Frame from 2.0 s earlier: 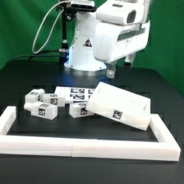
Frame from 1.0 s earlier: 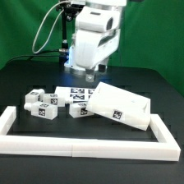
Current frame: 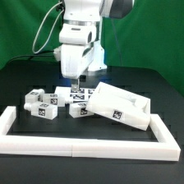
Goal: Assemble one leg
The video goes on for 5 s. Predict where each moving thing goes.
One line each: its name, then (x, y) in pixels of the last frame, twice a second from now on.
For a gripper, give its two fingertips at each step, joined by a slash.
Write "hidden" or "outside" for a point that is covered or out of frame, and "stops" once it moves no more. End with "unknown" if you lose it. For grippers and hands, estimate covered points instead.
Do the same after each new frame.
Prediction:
white square tabletop: (118, 106) (118, 106) (118, 106) (118, 106) (118, 106) (119, 106) (119, 107) (118, 111) (118, 113) stops
white table leg: (85, 109) (85, 109) (85, 109) (85, 109) (85, 109) (83, 110) (80, 111) (67, 111) (59, 111) (57, 110) (57, 110)
white table leg: (42, 110) (42, 110) (42, 110) (42, 110) (42, 110) (42, 110) (42, 110) (34, 109) (28, 108) (26, 108) (26, 108)
gripper: (76, 89)/(82, 81) (75, 92)/(81, 84) (71, 104)/(77, 95) (73, 110)/(79, 101) (74, 113)/(80, 104) (76, 110)/(78, 106) (70, 111)/(73, 107) (56, 112)/(60, 107) (46, 110)/(50, 106) (48, 107)/(59, 100) (65, 93)/(83, 88)

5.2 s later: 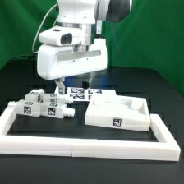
white square tabletop: (118, 113) (118, 113) (118, 113) (118, 113) (118, 113) (118, 112) (119, 114) (121, 122) (121, 123) (124, 129) (125, 130)
gripper: (64, 93)/(83, 89) (71, 88)/(94, 87) (73, 88)/(96, 88) (81, 93)/(105, 94) (79, 106)/(103, 106) (83, 109)/(98, 109) (87, 111)/(90, 111) (87, 121)/(90, 121) (88, 121)/(90, 121) (89, 127)/(91, 127) (88, 128)/(91, 128)

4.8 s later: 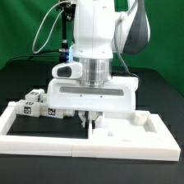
gripper: (88, 128)/(90, 128) (89, 130)/(91, 130) (87, 130)/(93, 130) (70, 98)/(95, 98) (65, 88)/(92, 89) (42, 72)/(66, 73) (43, 76)/(66, 77) (25, 82)/(46, 85) (21, 87)/(41, 90) (20, 90)/(40, 93) (19, 93)/(38, 97)

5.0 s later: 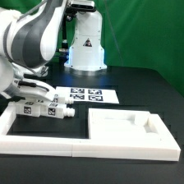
white table leg: (34, 97) (34, 97) (37, 94) (56, 79) (69, 73) (91, 69) (96, 72) (131, 86) (143, 92) (153, 97) (154, 107)
gripper: (19, 93)/(38, 97) (21, 94)/(38, 98) (27, 93)/(36, 94) (49, 69)/(59, 70) (58, 72)/(69, 74) (86, 60)/(99, 61) (93, 63)/(106, 64) (133, 77)/(147, 77) (138, 81)/(152, 81) (148, 86)/(162, 87) (147, 95)/(161, 96)

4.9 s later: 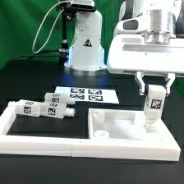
white table leg: (154, 105) (155, 116) (158, 118) (158, 119) (155, 122) (154, 123) (154, 123) (154, 123) (154, 123) (155, 124) (156, 125)
gripper: (149, 93)/(162, 94) (148, 104)/(161, 105) (152, 106)/(165, 106) (152, 107)/(165, 107) (147, 112)/(160, 113) (139, 111)/(166, 114) (132, 99)/(163, 101) (141, 109)/(173, 112) (144, 115)/(167, 118) (148, 115)/(162, 118) (149, 113)/(156, 119)

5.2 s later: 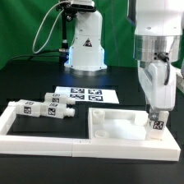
gripper: (151, 113)/(153, 118) (150, 112)/(162, 120) (147, 112)/(173, 122) (143, 115)/(169, 121) (150, 116)/(162, 120) (155, 116)/(159, 121) (156, 115)/(160, 123) (150, 115)/(174, 123) (139, 116)/(170, 122) (148, 118)/(161, 121) (150, 116)/(157, 121)

